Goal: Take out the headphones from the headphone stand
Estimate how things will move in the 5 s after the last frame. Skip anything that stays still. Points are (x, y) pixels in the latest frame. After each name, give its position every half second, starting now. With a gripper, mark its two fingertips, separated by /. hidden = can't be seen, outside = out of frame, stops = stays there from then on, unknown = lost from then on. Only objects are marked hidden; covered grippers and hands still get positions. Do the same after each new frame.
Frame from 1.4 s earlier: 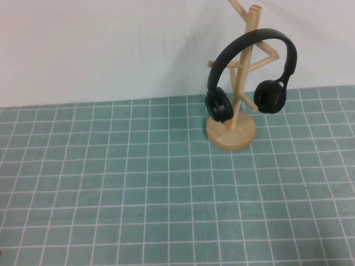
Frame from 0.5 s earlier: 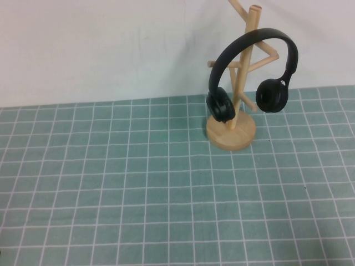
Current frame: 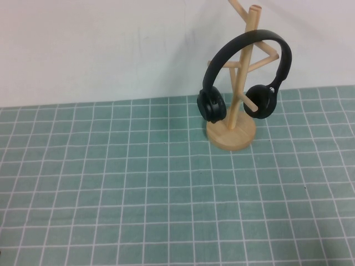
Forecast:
black robot gripper: outside outside outside outside outside outside (320, 130)/(327, 149) (309, 98)/(314, 117) (297, 65)/(302, 85) (289, 60)/(294, 80) (281, 62)/(287, 81)

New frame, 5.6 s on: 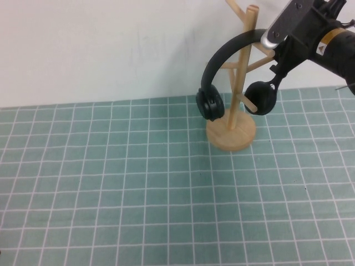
black headphones: (242, 75) (262, 75) (259, 68) (234, 118) (209, 168) (185, 217) (181, 219) stops
black robot gripper: (274, 55)/(274, 71) (279, 57)/(274, 72) (290, 54)/(283, 68) (258, 100)/(262, 110) (226, 146)/(240, 151) (195, 192)/(219, 193) (197, 190)/(219, 191) (247, 202)/(261, 209) outside outside outside

